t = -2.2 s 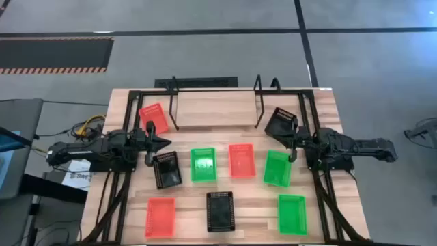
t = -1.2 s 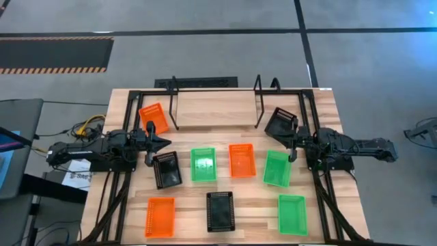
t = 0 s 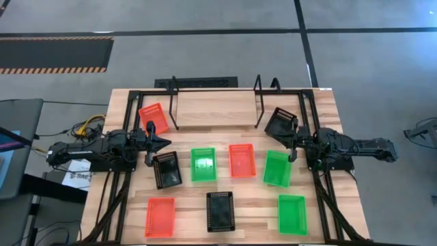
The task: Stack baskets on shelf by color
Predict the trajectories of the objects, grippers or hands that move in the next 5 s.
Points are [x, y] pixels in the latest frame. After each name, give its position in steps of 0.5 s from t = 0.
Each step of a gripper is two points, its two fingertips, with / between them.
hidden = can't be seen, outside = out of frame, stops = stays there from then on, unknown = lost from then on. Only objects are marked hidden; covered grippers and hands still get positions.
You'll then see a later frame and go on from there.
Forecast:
robot's left gripper: [172, 143]/[172, 143] [172, 143]/[172, 143] [170, 133]/[170, 133] [168, 128]/[168, 128] [167, 125]/[167, 125] stops
robot's right gripper: [272, 137]/[272, 135] [272, 137]/[272, 135] [272, 137]/[272, 135] [272, 135]/[272, 134] [273, 133]/[273, 132] [276, 127]/[276, 125] [289, 113]/[289, 112] [287, 105]/[291, 102] [289, 112]/[298, 112] [290, 122]/[300, 121] [290, 126]/[299, 126]

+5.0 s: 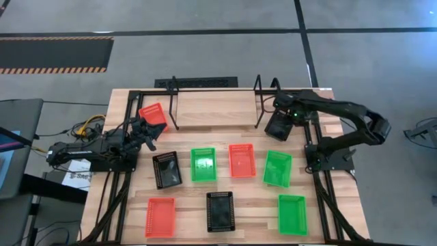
black plastic basket: [280, 124] [280, 124] [280, 123] [279, 109] [260, 86] [239, 91] [234, 99] [231, 100] [221, 102] [208, 107] [219, 104]
robot's right gripper: [290, 126]/[299, 126] [284, 131]/[293, 132] [287, 132]/[287, 132] [291, 114]/[291, 114] [261, 81]/[261, 81] [237, 92]/[237, 92] [242, 104]/[242, 104] [241, 104]/[241, 104] [223, 92]/[223, 92] [214, 105]/[214, 105] [230, 107]/[230, 107]

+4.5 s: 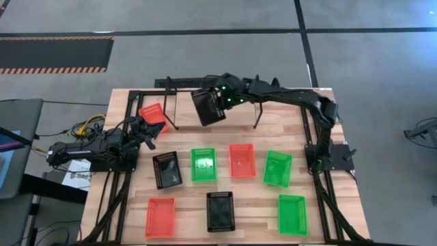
black plastic basket: [208, 107] [219, 104] [229, 102] [234, 102] [236, 103] [236, 104] [230, 103] [225, 104] [221, 105] stops
robot's right gripper: [214, 105]/[214, 105] [230, 107]/[230, 107] [239, 103]/[239, 103] [245, 104]/[245, 104] [246, 106]/[247, 106] [241, 107]/[245, 106] [235, 102]/[242, 101] [225, 102]/[231, 100] [215, 102]/[220, 101] [217, 106]/[218, 106] [230, 107]/[230, 107]

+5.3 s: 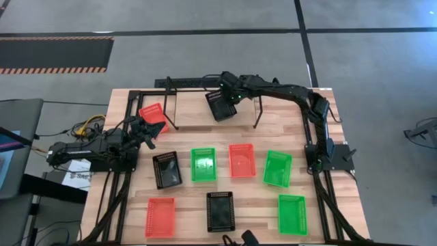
robot's right gripper: [225, 102]/[225, 102] [228, 109]/[228, 109] [236, 104]/[236, 104] [210, 103]/[210, 103] [205, 105]/[205, 105] [208, 106]/[208, 106] [212, 97]/[212, 97] [203, 105]/[203, 105] [206, 104]/[206, 104] [209, 103]/[209, 103] [211, 102]/[211, 102]

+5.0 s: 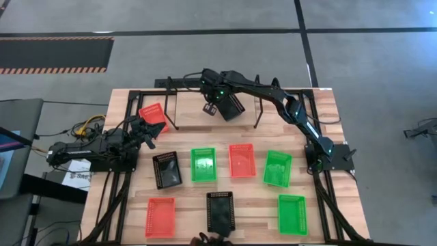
black plastic basket: [227, 105] [227, 105] [230, 104] [232, 103] [234, 103] stops
robot's left gripper: [166, 124]/[166, 124] [166, 124]/[166, 124] [166, 124]/[166, 124] [166, 124]/[166, 124] [166, 124]/[166, 124] [166, 124]/[166, 124] [162, 118]/[162, 118] [147, 106]/[147, 106] [143, 124]/[144, 124] [136, 122]/[141, 122] [130, 124]/[136, 123]
robot's right gripper: [211, 102]/[211, 102] [207, 104]/[207, 104] [208, 113]/[208, 113] [211, 104]/[211, 104] [217, 95]/[217, 95] [216, 88]/[216, 88] [218, 73]/[218, 73] [235, 71]/[235, 71] [258, 63]/[258, 63] [275, 60]/[276, 60] [276, 59]/[276, 59]

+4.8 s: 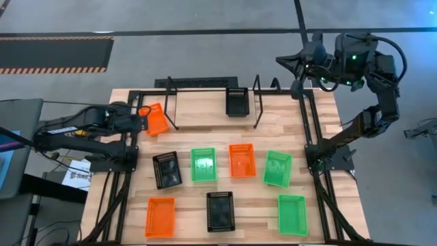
orange plastic basket: [154, 120] [154, 120] [154, 120] [154, 120] [154, 120] [154, 120] [153, 120] [149, 120] [145, 121] [157, 105] [173, 85]
robot's left gripper: [132, 121]/[138, 121] [133, 131]/[139, 129] [143, 122]/[148, 120] [145, 123]/[150, 121] [139, 121]/[145, 119] [139, 121]/[144, 119] [142, 125]/[147, 123] [145, 129]/[148, 129] [140, 127]/[140, 127] [130, 106]/[130, 106] [152, 77]/[152, 77]
robot's right gripper: [276, 60]/[276, 60] [276, 59]/[276, 59] [276, 59]/[276, 59] [276, 62]/[276, 62] [276, 63]/[276, 63] [276, 64]/[276, 64] [276, 67]/[276, 66] stops

